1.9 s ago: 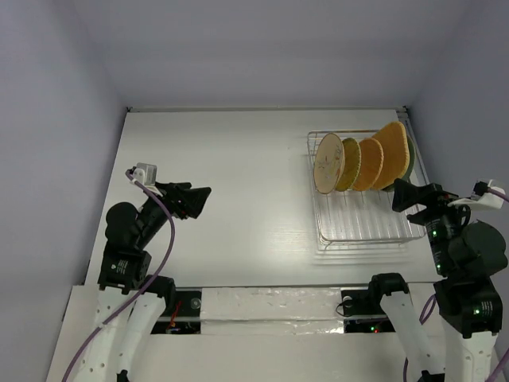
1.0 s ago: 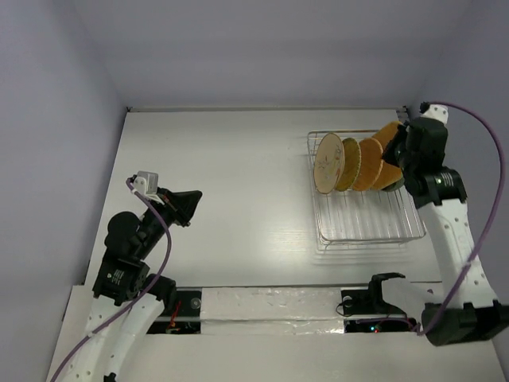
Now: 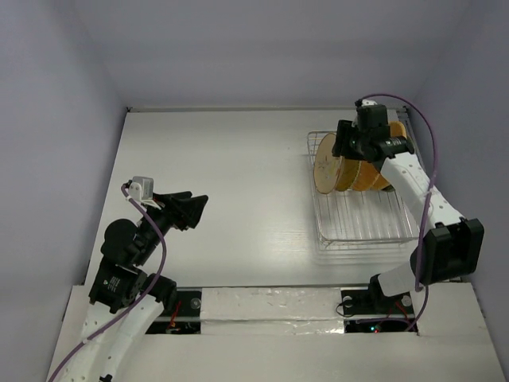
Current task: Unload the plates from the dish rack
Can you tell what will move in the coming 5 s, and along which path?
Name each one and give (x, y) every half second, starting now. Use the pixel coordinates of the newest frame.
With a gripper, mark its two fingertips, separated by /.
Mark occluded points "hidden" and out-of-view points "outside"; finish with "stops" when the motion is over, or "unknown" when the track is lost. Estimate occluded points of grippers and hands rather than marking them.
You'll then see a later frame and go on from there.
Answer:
beige plate with bird pattern: (329, 163) (329, 163) (330, 161) (322, 132) (247, 140) (201, 168) (202, 178) stops
left gripper: (208, 197)/(191, 193) (208, 197)/(191, 193) (206, 197)/(190, 193) (206, 197)/(190, 193) (205, 195)/(188, 192) (204, 195)/(188, 192) (204, 195)/(188, 192) (204, 194)/(188, 192) (202, 194)/(189, 192) (199, 193)/(190, 191) (197, 193)/(191, 191)
right gripper: (333, 153)/(341, 124) (331, 153)/(344, 145) (331, 151)/(338, 150) (330, 134)/(335, 132) (264, 138)/(267, 135) (220, 162)/(223, 159) (217, 175)/(224, 156) (251, 157)/(250, 144) (289, 157)/(289, 148) (326, 162)/(331, 158) (354, 162)/(359, 161)

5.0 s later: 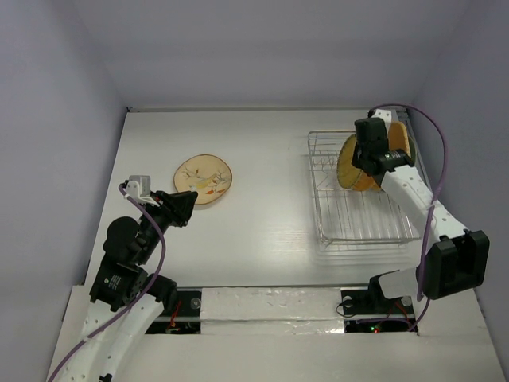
yellow woven plate with green rim: (351, 161) (348, 135) (266, 192) (258, 205) (255, 208) stops
round orange wicker plate: (366, 164) (366, 164) (366, 164) (366, 164) (366, 164) (366, 164) (366, 164) (371, 162) (375, 142) (302, 151) (246, 193)
right gripper: (354, 162)/(359, 161) (357, 151)/(360, 148) (280, 185)/(282, 182) (277, 196)/(280, 187) (304, 190)/(310, 179) (349, 175)/(359, 166) (364, 173)/(375, 167) (368, 169)/(375, 166) (373, 158)/(378, 155) (318, 158)/(320, 154) (262, 193)/(264, 189)

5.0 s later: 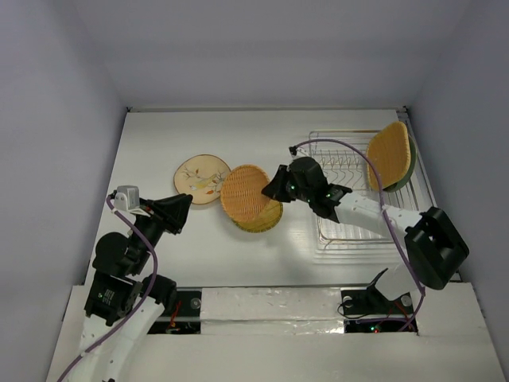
round orange wicker plate: (246, 193) (252, 204) stops
square orange wicker plate: (388, 156) (388, 156) (388, 156) (388, 156) (388, 156) (388, 156) (388, 156) (388, 156) (385, 155) (391, 147) (404, 121)
right gripper: (262, 193)/(264, 189) (267, 203)/(269, 200) (279, 200)/(289, 184) (344, 176)/(356, 166) (378, 156)/(390, 153) (385, 147)/(397, 145) (386, 146)/(400, 145) (387, 146)/(399, 146) (388, 150)/(396, 150) (393, 146)/(399, 145) (408, 134)/(411, 131)

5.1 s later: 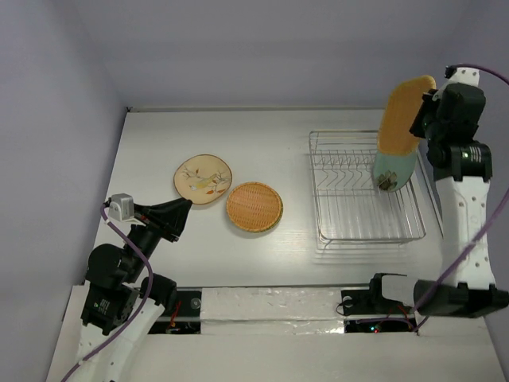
square orange wicker plate: (406, 115) (278, 182) (250, 193) (253, 202) (257, 210) stops
green plate with flower pattern: (394, 162) (394, 162) (394, 162) (394, 162) (394, 162) (394, 162) (394, 162) (394, 162) (395, 161) (400, 157) (410, 149)
right gripper: (410, 131)/(414, 128) (293, 178)/(296, 175) (264, 186)/(266, 184) (267, 195)/(269, 192) (276, 198)/(279, 192) (306, 188)/(308, 176) (355, 175)/(362, 163) (395, 170)/(406, 167) (395, 167)/(404, 164) (400, 161)/(406, 160) (413, 155)/(418, 154)

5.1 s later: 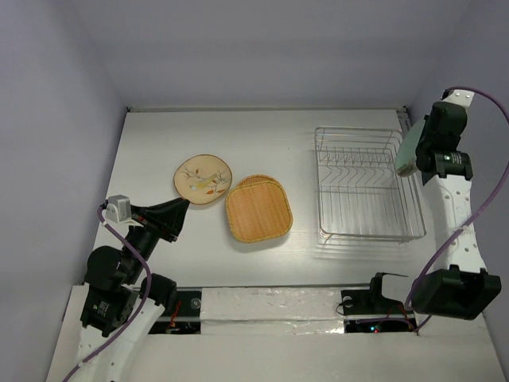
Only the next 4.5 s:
green plate with flower pattern: (413, 146) (385, 117) (229, 139) (200, 161) (199, 171) (201, 175) stops
left gripper: (189, 201)/(183, 198) (188, 201)/(183, 198) (188, 198)/(182, 197) (188, 196)/(182, 194) (188, 195)/(181, 193) (187, 194)/(181, 193) (187, 194)/(181, 193) (190, 192)/(176, 191) (193, 190)/(171, 189) (187, 183)/(159, 183)
right gripper: (417, 154)/(422, 152) (398, 132)/(401, 129) (252, 131)/(254, 127) (219, 151)/(221, 147) (216, 161)/(220, 157) (215, 164)/(223, 160) (217, 164)/(231, 163) (275, 161)/(292, 160) (338, 158)/(358, 157) (393, 168)/(413, 173)

